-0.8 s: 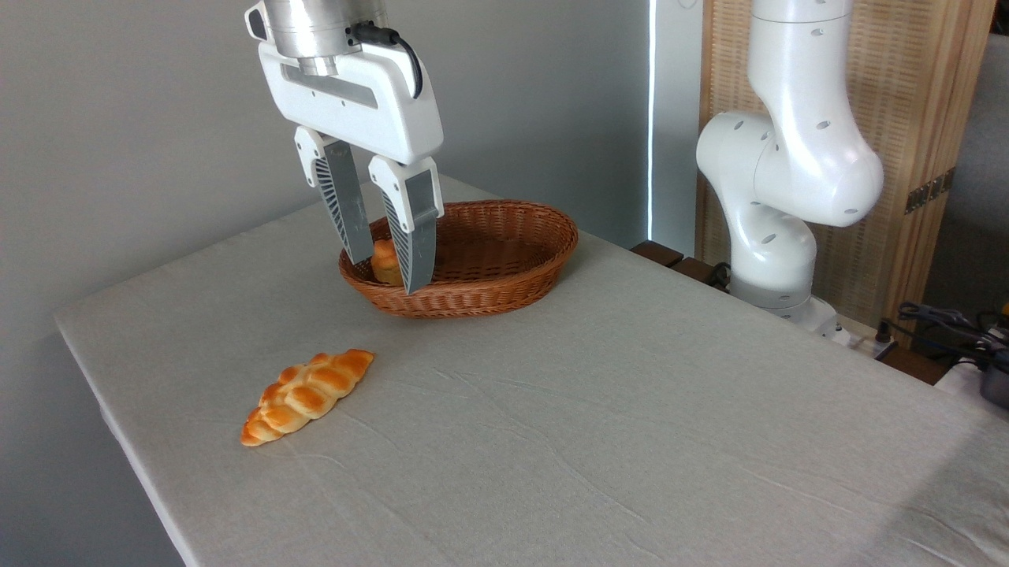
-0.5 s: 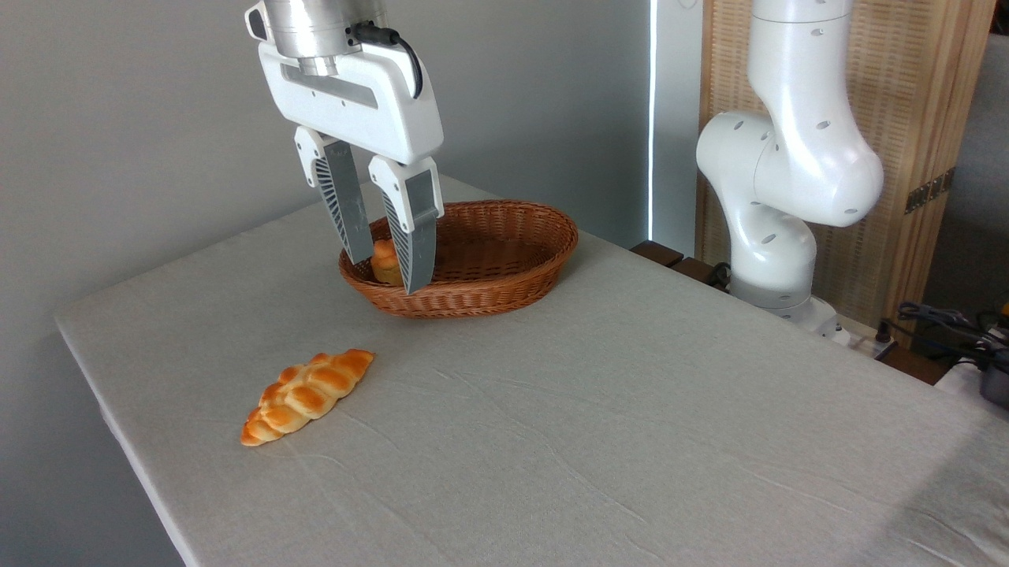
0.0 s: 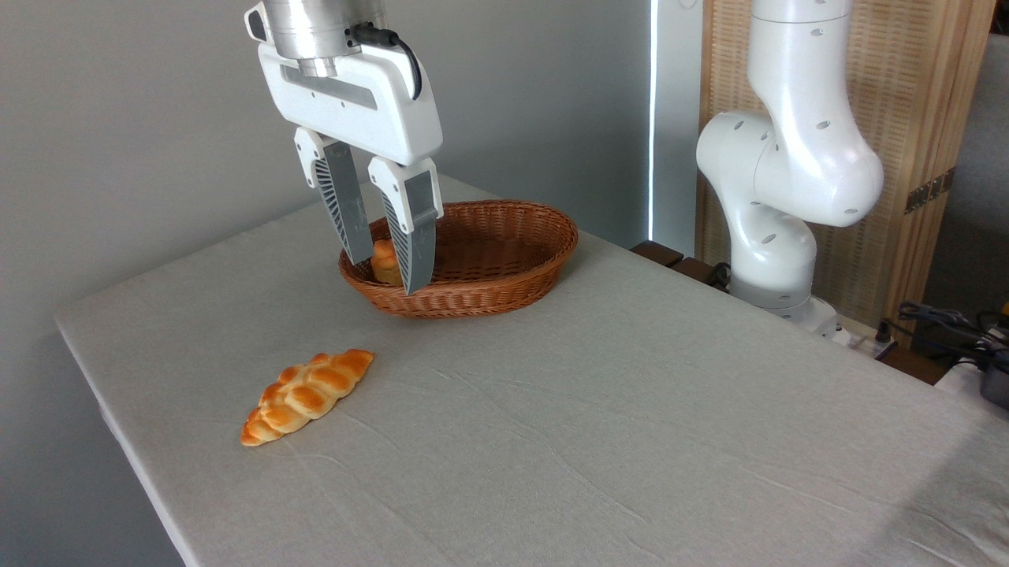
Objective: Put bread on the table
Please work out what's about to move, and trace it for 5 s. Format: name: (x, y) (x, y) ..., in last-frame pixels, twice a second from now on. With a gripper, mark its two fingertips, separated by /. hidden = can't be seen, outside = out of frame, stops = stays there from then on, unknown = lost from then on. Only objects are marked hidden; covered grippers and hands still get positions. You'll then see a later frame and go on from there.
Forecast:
orange-topped muffin bread: (400, 260) (400, 260) (400, 260) (400, 260) (400, 260) (405, 258) (417, 248) (429, 239) (426, 268) (409, 346) (410, 391)
robot gripper: (360, 263)/(415, 294) (386, 232)/(414, 253) (406, 215)/(413, 229) (403, 245)/(411, 262) (400, 254)/(405, 269) (403, 254)/(407, 266) (414, 243)/(418, 254) (424, 232)/(430, 242) (421, 257)/(429, 267) (405, 330)/(415, 344) (388, 356)/(405, 378)

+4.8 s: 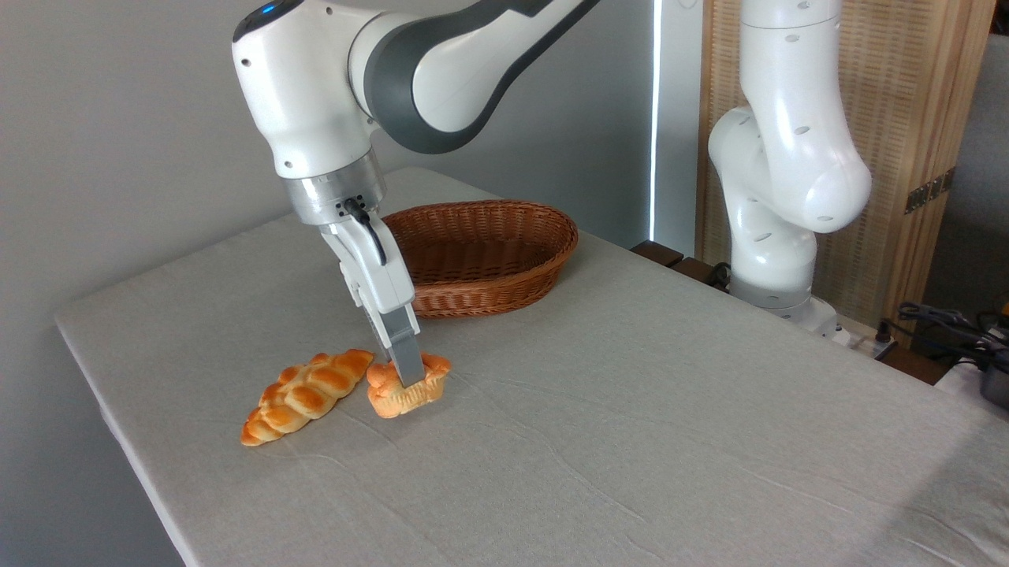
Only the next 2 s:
orange-topped muffin bread: (408, 384) (413, 402) (418, 420) stops
robot gripper: (402, 369)/(413, 386) (367, 337)/(392, 365) (332, 306)/(372, 344) (323, 267)/(374, 305) (336, 273)/(387, 309)

